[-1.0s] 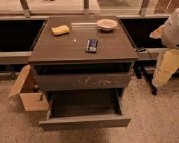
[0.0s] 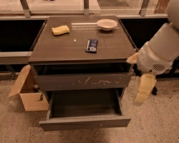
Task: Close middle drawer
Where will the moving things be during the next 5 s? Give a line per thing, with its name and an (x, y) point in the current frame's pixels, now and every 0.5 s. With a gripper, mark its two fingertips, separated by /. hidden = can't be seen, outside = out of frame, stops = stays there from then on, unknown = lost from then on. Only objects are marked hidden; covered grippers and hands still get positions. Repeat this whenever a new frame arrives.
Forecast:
gray wooden drawer: (85, 108) (85, 108) (85, 108) (85, 108) (85, 108) (85, 108) (85, 108) (85, 106) (84, 102) (84, 97) (84, 95)
robot gripper: (127, 61)/(137, 104) (111, 85)/(120, 127) (103, 101)/(110, 136) (98, 113)/(103, 135) (95, 127)/(96, 131) (93, 130)/(94, 133) (93, 130)/(95, 133) (95, 126)/(97, 133) (97, 117)/(102, 136) (99, 112)/(104, 133) (100, 113)/(103, 126)

